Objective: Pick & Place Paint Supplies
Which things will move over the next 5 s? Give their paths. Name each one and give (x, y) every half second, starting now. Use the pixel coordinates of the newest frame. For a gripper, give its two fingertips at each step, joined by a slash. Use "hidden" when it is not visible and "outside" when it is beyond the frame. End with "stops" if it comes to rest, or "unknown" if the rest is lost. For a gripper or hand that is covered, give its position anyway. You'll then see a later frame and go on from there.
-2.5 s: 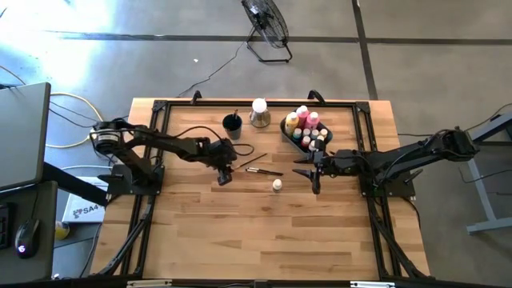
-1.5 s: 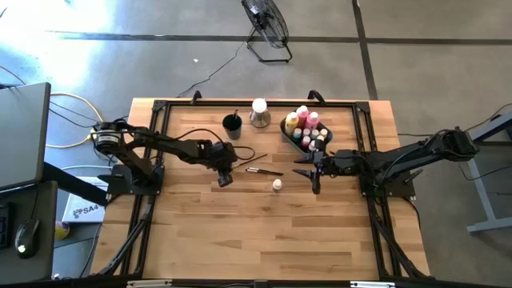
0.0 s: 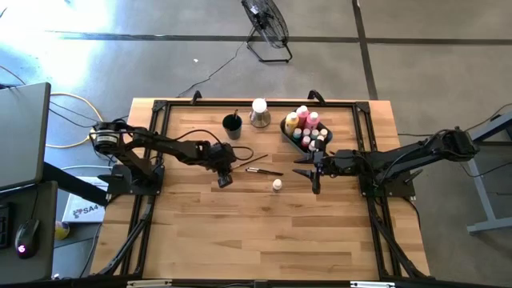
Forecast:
thin dark paintbrush: (250, 162) (250, 162) (251, 162) (255, 163) (258, 159) (264, 143) (266, 140) (267, 140) (272, 140) stops
robot's left gripper: (230, 169)/(231, 173) (231, 171)/(231, 171) (231, 171)/(231, 171) (235, 167)/(235, 167) (238, 164)/(238, 164) (245, 144)/(245, 144) (250, 143)/(250, 143) stops
robot's right gripper: (293, 170)/(294, 163) (293, 170)/(294, 163) (293, 170)/(294, 163) (293, 169)/(294, 163) (291, 160)/(293, 153) (280, 156)/(283, 145) (280, 147)/(282, 137) (279, 143)/(281, 134) (279, 140)/(280, 134) (280, 138)/(280, 136) (280, 140)/(280, 139)

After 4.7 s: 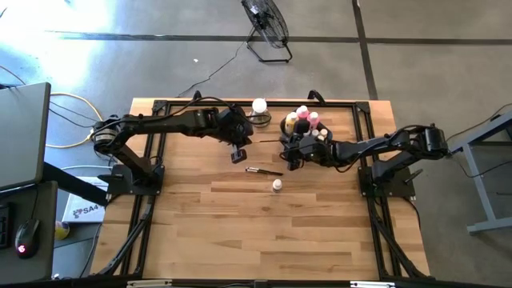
thin dark paintbrush: (275, 141) (273, 140) (271, 139) (275, 139) (279, 139) (275, 144) (266, 154) (254, 155) stops
robot's left gripper: (250, 144)/(250, 144) (251, 142)/(251, 142) (252, 139)/(252, 139) (249, 130)/(251, 138) (237, 110)/(240, 119) (226, 120)/(229, 129) (221, 135)/(222, 145) (223, 138)/(224, 148) (229, 138)/(230, 147) (237, 142)/(235, 152) (248, 146)/(245, 156)
robot's right gripper: (280, 139)/(280, 138) (280, 140)/(280, 140) (281, 140)/(281, 140) (283, 137)/(283, 136) (285, 134)/(285, 134) (283, 144)/(283, 143) (267, 154)/(267, 153) (254, 157)/(254, 157) stops

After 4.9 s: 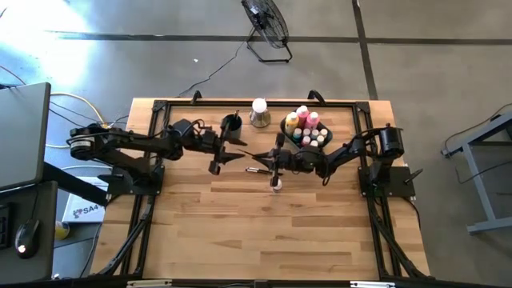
thin dark paintbrush: (252, 155) (252, 155) (252, 155) (252, 155) (251, 155) (251, 155) (240, 128) (226, 113) (225, 116) (231, 122) (232, 120)
robot's left gripper: (248, 145)/(245, 155) (247, 147)/(245, 156) (247, 149)/(246, 155) (247, 151)/(247, 152) (247, 151)/(247, 152) (247, 152)/(247, 152) (240, 123)/(240, 124) (226, 108)/(227, 108) (225, 111)/(225, 111) (230, 114)/(230, 114) (227, 110)/(230, 114)
robot's right gripper: (253, 157)/(253, 157) (253, 157)/(253, 157) (253, 157)/(253, 157) (253, 157)/(253, 157) (253, 158)/(253, 158) (252, 163)/(254, 154) (261, 154)/(266, 144) stops

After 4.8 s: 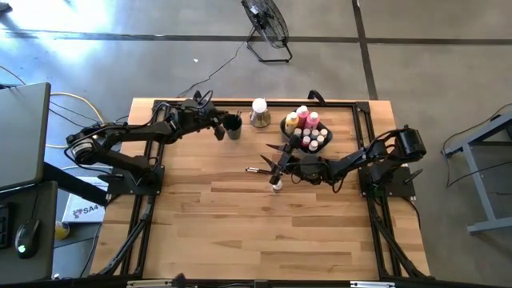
robot's left gripper: (229, 113)/(230, 115) (227, 106)/(231, 111) (216, 101)/(220, 106) (220, 120)/(222, 127) (228, 144)/(229, 152) (231, 150)/(231, 157) stops
robot's right gripper: (262, 155)/(267, 146) (262, 155)/(267, 146) (262, 156)/(267, 146) (271, 154)/(276, 144) (287, 160)/(291, 149) (289, 179)/(289, 168) (290, 186)/(289, 175) (282, 194)/(281, 183) (275, 188)/(276, 178) (275, 184)/(275, 174) (274, 184)/(275, 174)

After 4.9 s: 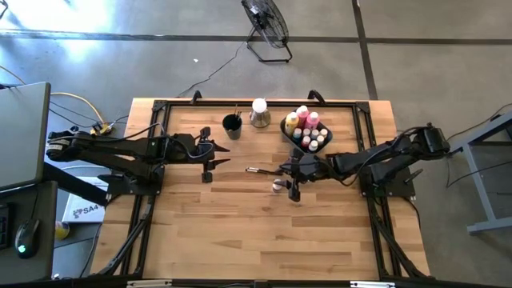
small white-capped paint bottle: (277, 186) (277, 186) (277, 186) (277, 186) (277, 186) (277, 185) (279, 182) (289, 169) (301, 153) (300, 152) (302, 147)
robot's right gripper: (274, 183)/(275, 173) (273, 185)/(274, 172) (273, 189)/(274, 175) (273, 189)/(274, 177) (273, 189)/(274, 179) (273, 187)/(274, 181) (274, 185)/(274, 179) (285, 169)/(286, 164) (298, 151)/(300, 146) (295, 152)/(298, 146) (297, 145)/(299, 140)

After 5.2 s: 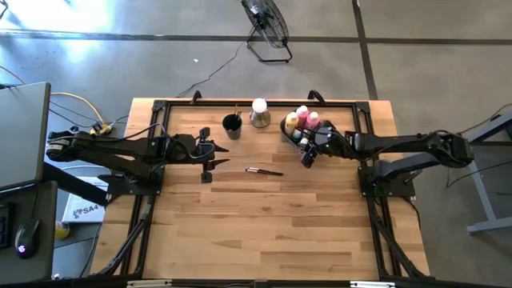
robot's left gripper: (229, 151)/(230, 159) (229, 152)/(230, 159) (229, 152)/(230, 159) (229, 151)/(230, 159) (229, 151)/(230, 159) (229, 151)/(230, 159) (230, 151)/(230, 159) (232, 148)/(233, 155) (224, 153)/(224, 153) (211, 151)/(211, 151) (196, 152)/(196, 152)
robot's right gripper: (299, 144)/(302, 140) (301, 141)/(304, 137) (303, 141)/(306, 137) (303, 144)/(307, 139) (301, 141)/(305, 136) (302, 141)/(306, 134) (300, 154)/(301, 150) (299, 161)/(299, 161) (306, 159)/(306, 159) (318, 157)/(318, 157) (327, 154)/(327, 154)

